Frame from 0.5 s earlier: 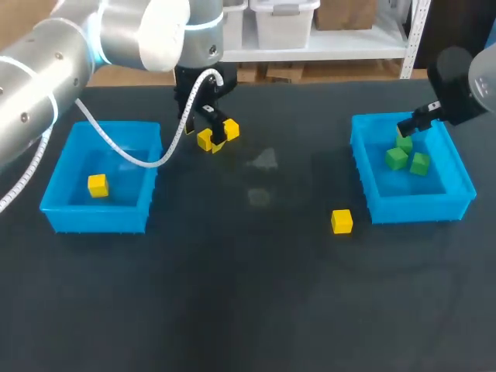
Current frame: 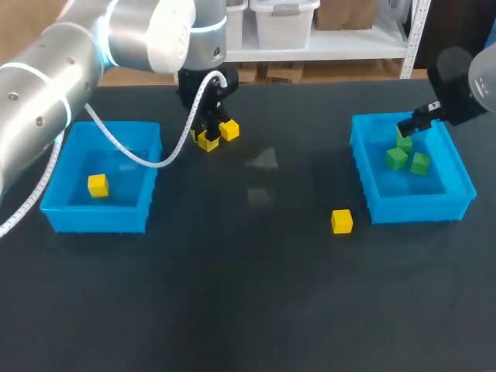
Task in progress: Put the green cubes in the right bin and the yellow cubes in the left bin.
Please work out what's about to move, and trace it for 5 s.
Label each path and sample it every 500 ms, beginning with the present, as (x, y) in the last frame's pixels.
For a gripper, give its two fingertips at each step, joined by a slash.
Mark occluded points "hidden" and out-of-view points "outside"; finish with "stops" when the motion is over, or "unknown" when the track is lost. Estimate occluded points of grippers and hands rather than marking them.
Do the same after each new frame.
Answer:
yellow cube: (207, 140) (175, 139) (144, 137) (116, 143) (108, 172) stops
yellow cube: (229, 129) (229, 129) (229, 129) (229, 129) (229, 129) (229, 129) (229, 129) (229, 129) (229, 129) (228, 127) (215, 117)
robot's left gripper: (199, 140)/(208, 146) (186, 113)/(197, 118) (147, 103)/(161, 108) (102, 144)/(117, 148) (109, 122)/(147, 135) (159, 98)/(193, 118) (201, 104)/(231, 122) (214, 109)/(242, 128) (216, 121)/(243, 140) (220, 133)/(232, 141) (211, 109)/(221, 116)

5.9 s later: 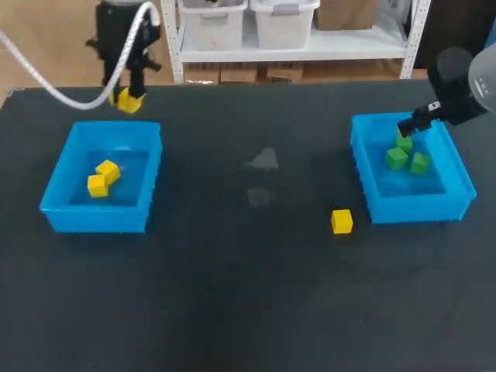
yellow cube: (129, 101) (112, 133) (136, 153) (136, 153) (136, 153) (136, 153) (136, 153) (136, 153) (136, 153) (136, 153) hidden
yellow cube: (342, 222) (342, 222) (342, 222) (342, 222) (342, 222) (342, 222) (342, 222) (342, 222) (342, 222) (342, 222) (335, 211)
robot's left gripper: (114, 102)/(128, 108) (94, 127)/(111, 133) (125, 113)/(158, 131) (206, 123)/(226, 151) (267, 143)/(280, 176) (304, 164)/(319, 197) (325, 177)/(337, 213) (324, 184)/(341, 216) (324, 189)/(342, 222) (323, 194)/(342, 228) (323, 200)/(336, 221)

